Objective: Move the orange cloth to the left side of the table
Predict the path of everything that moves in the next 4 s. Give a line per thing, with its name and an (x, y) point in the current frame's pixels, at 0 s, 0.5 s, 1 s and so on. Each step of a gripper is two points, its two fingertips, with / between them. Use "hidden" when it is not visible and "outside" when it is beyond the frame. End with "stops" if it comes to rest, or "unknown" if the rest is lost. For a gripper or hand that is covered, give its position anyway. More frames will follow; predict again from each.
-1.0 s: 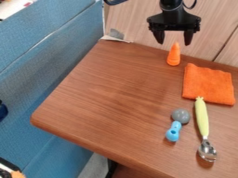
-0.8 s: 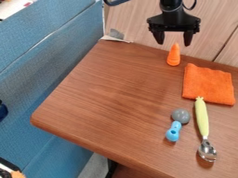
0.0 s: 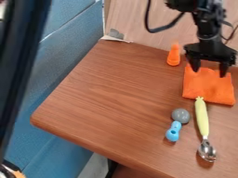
orange cloth: (208, 84) (208, 84) (208, 85) (194, 86) (171, 85) (136, 81) (115, 78) (106, 77) (105, 77)
black robot gripper: (196, 72)/(222, 77) (202, 79)/(226, 88) (201, 83)/(224, 93) (187, 83)/(210, 92) (164, 83)/(186, 90) (128, 80)/(150, 84) (107, 77)/(129, 79) (98, 72)/(121, 71) (97, 64)/(121, 62)

